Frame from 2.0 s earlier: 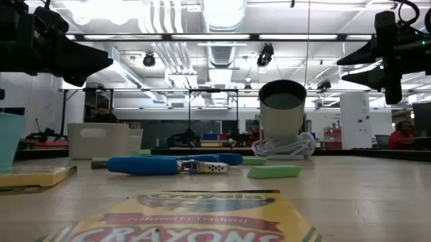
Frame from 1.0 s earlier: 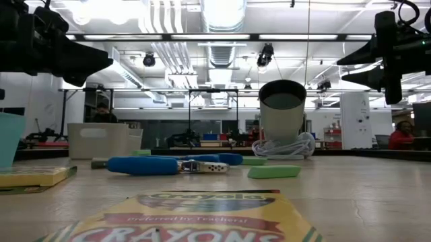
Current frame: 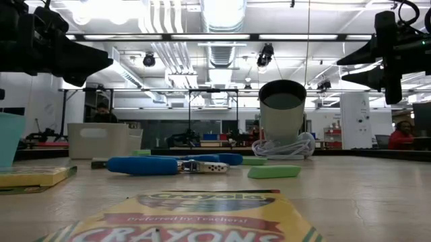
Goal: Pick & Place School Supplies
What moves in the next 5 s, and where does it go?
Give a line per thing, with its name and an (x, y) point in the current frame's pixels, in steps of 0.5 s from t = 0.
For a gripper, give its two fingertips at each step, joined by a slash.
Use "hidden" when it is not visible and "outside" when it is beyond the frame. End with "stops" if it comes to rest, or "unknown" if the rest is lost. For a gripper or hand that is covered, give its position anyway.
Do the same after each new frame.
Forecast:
robot's right gripper: (336, 65)/(341, 78) (336, 65)/(341, 78) (336, 65)/(341, 78) (336, 65)/(341, 78) (336, 65)/(341, 78) (336, 65)/(341, 78) (336, 64)/(340, 78) (337, 62)/(340, 78) (350, 5)/(340, 26) outside/(343, 8) outside

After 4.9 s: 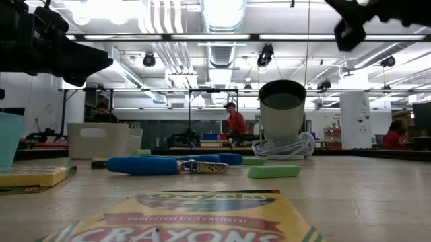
yellow Crayola crayon box: (181, 230) (181, 230) (181, 230) (181, 230) (181, 230) (181, 230) (181, 230) (181, 230) (165, 234) (162, 236) (163, 237)
robot's right gripper: outside outside outside/(260, 5) (245, 43)/(242, 74) (244, 89)/(237, 120) (248, 161)/(246, 175) (258, 185)/(255, 191) (268, 199)/(262, 197) (263, 195)/(249, 185) (287, 216)/(262, 199) (316, 231)/(287, 219)

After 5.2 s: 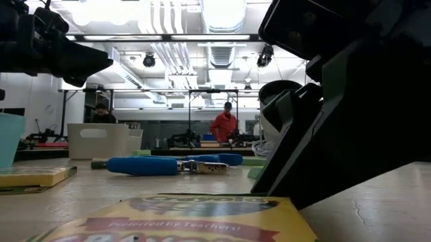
yellow Crayola crayon box: (164, 237) (170, 236) (171, 235) (174, 190) (177, 146) hidden hidden hidden hidden hidden hidden
robot's right gripper: (322, 235)/(297, 225) (322, 237)/(319, 236) (307, 223)/(307, 223) (289, 168)/(289, 168) (240, 72)/(240, 72) (214, 4)/(214, 4) outside outside outside outside outside

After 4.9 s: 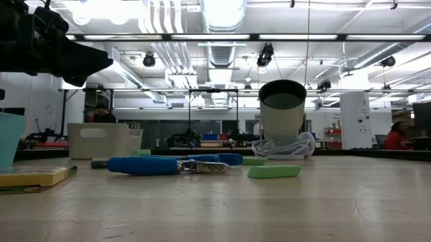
yellow Crayola crayon box: hidden hidden hidden hidden hidden (195, 0) (195, 0) hidden hidden (213, 1) (218, 1)
robot's left gripper: (112, 71)/(107, 66) (112, 71)/(107, 66) (112, 71)/(107, 66) (112, 71)/(107, 64) (112, 58)/(109, 41) (112, 55)/(110, 39) (105, 7)/outside outside outside outside outside

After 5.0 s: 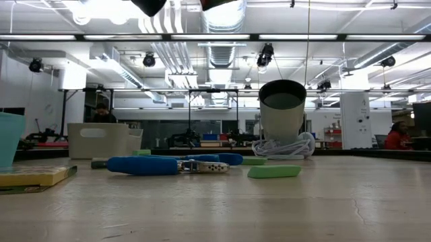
yellow Crayola crayon box: (218, 1) (218, 1) (219, 1) (217, 1) (225, 1) (228, 1) (228, 1) (227, 1) (224, 1) stops

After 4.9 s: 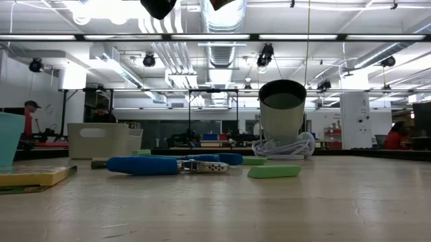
yellow Crayola crayon box: (222, 1) (222, 1) (221, 1) (220, 1) (218, 1) (216, 1) hidden (160, 2) (102, 4) (12, 12) hidden

